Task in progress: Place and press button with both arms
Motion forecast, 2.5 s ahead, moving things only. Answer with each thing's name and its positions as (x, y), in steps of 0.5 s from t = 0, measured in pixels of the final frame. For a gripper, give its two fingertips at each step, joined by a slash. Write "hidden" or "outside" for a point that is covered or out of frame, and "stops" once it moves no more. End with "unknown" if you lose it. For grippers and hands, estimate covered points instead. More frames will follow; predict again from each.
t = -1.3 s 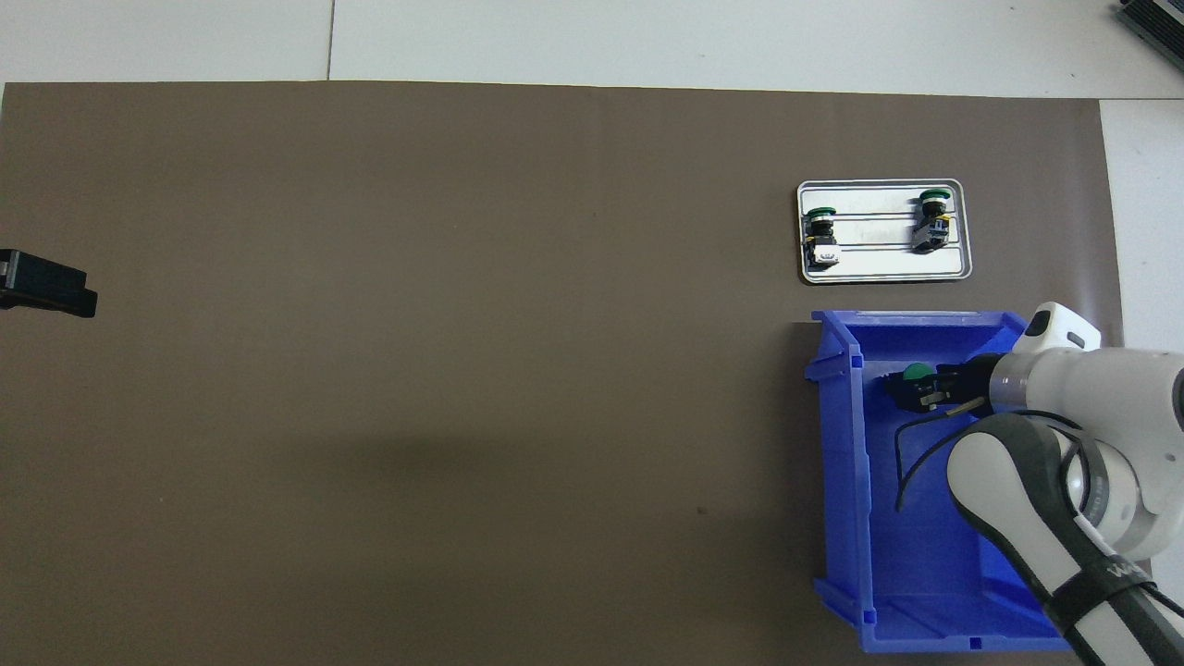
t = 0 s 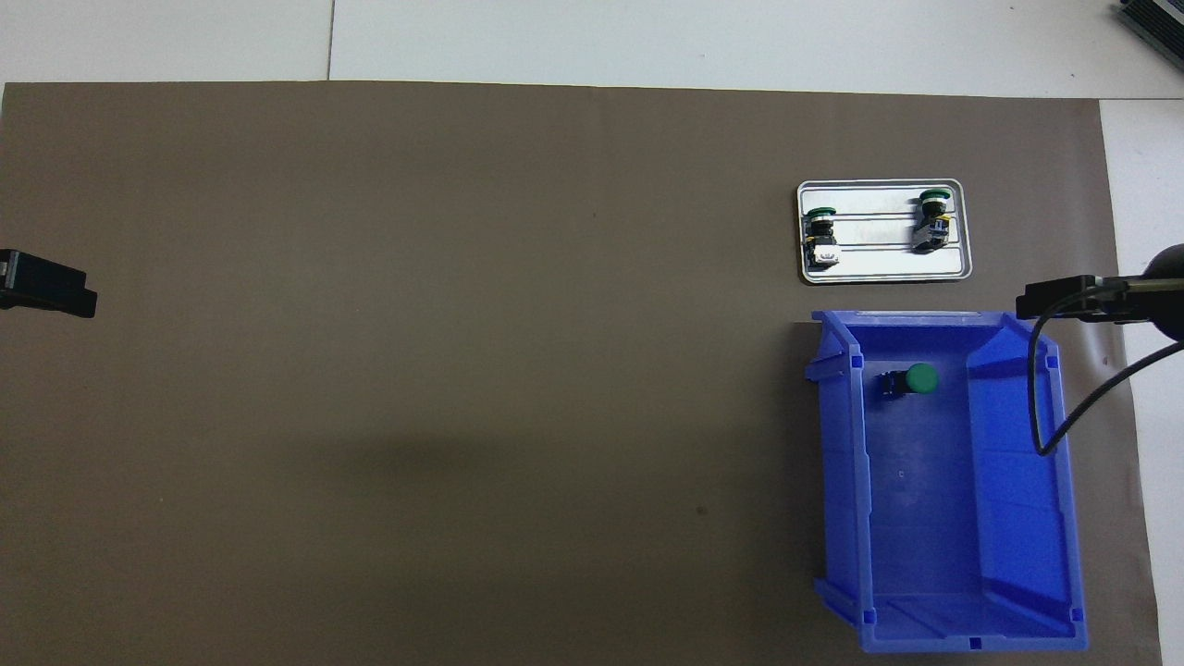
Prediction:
robot's right gripper: (1117, 312)/(1025, 308) (1181, 314)/(1077, 308) outside/(1085, 317) outside/(1083, 319) outside/(1080, 333) outside/(1079, 330)

